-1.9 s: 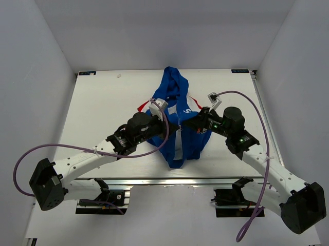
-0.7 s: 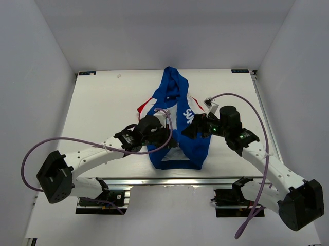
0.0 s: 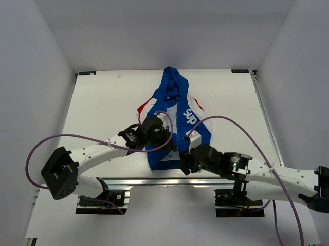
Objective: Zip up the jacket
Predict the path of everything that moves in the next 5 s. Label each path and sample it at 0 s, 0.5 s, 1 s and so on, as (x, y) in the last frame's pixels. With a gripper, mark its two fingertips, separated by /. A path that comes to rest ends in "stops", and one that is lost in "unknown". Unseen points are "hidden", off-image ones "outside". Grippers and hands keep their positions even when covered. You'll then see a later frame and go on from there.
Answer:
robot's left gripper: (176, 148)/(176, 148) (176, 149)/(176, 149) (175, 150)/(175, 150) (174, 150)/(174, 150) (174, 150)/(174, 150) (173, 152)/(173, 152) (174, 152)/(174, 152) (173, 148)/(173, 148) (172, 152)/(172, 152) (176, 145)/(176, 145) (171, 143)/(175, 143)
robot's right gripper: (178, 164)/(187, 158) (177, 159)/(184, 156) (171, 156)/(179, 153) (172, 154)/(177, 153) (174, 154)/(175, 154) (176, 154)/(176, 154) (178, 148)/(178, 148) (179, 144)/(179, 144) (178, 152)/(178, 152) (182, 139)/(182, 139) (180, 135)/(180, 135)

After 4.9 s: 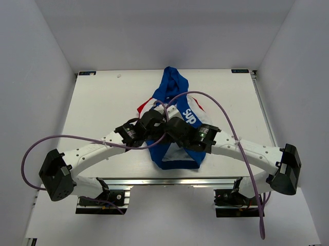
robot's left gripper: (175, 141)/(175, 141) (161, 140)/(174, 144) (155, 131)/(171, 140) (156, 127)/(171, 140) (166, 133)/(177, 148) (170, 131)/(176, 142) (172, 136)/(172, 136) (171, 136)/(171, 136) (168, 154)/(168, 154) (159, 174)/(170, 184) (139, 122)/(156, 120)
robot's right gripper: (180, 135)/(180, 135) (180, 136)/(180, 136) (179, 139)/(179, 139) (177, 136)/(177, 136) (178, 135)/(178, 135) (177, 133)/(177, 133) (177, 131)/(177, 131) (176, 121)/(176, 121) (184, 82)/(184, 82) (176, 88)/(188, 81) (208, 75)/(223, 76)

